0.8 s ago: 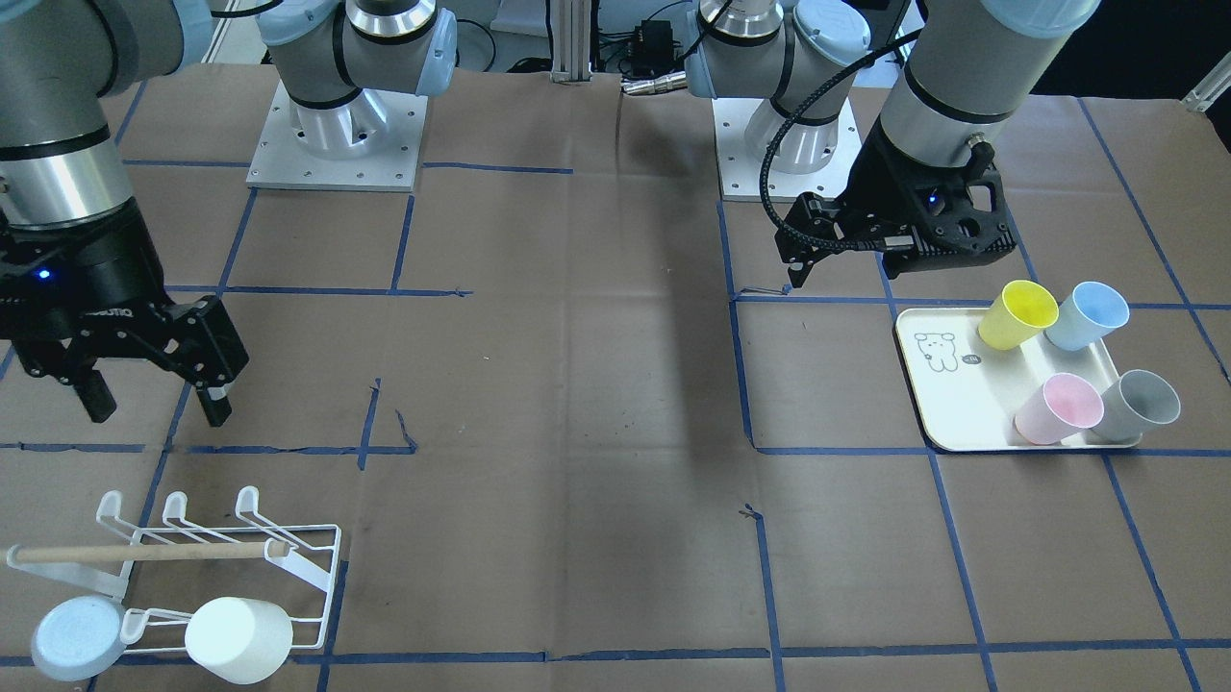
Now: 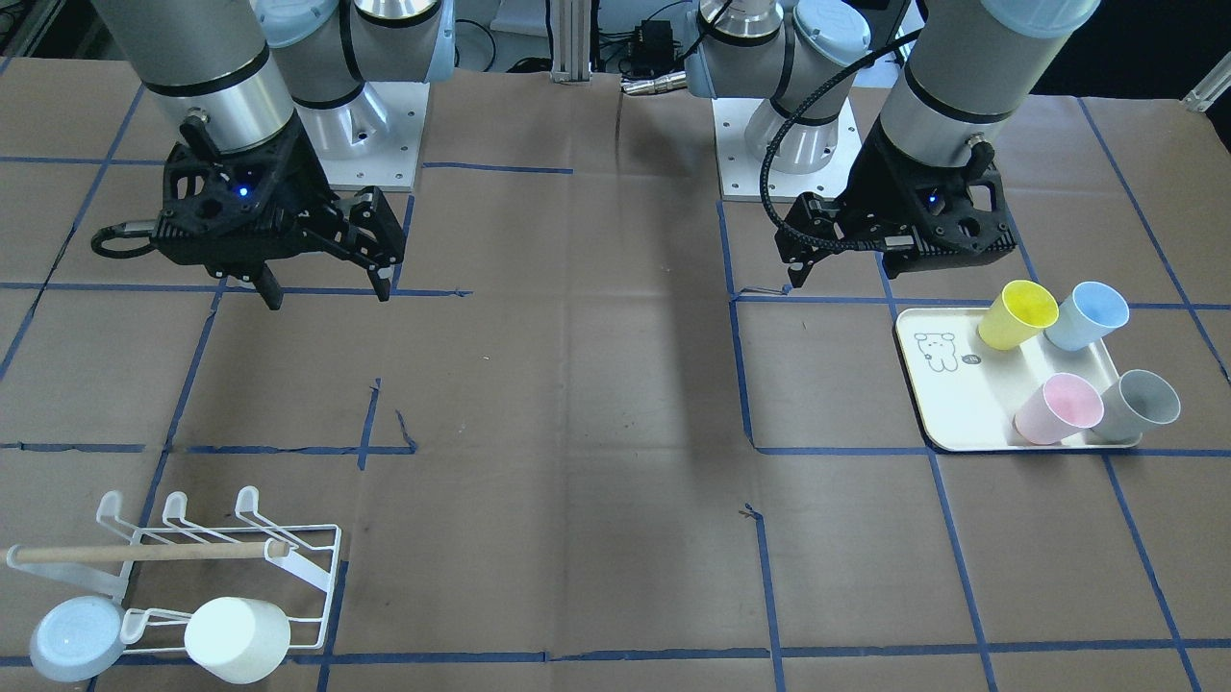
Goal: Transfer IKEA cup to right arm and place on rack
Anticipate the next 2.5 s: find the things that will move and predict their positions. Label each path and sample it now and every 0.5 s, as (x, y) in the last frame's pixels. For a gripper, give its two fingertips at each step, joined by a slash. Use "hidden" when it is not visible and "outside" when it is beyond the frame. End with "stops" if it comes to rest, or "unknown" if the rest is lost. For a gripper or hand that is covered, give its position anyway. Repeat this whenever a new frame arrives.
robot's right gripper: (379, 296)/(281, 304) (382, 214)/(283, 223) (371, 208)/(273, 217) stops

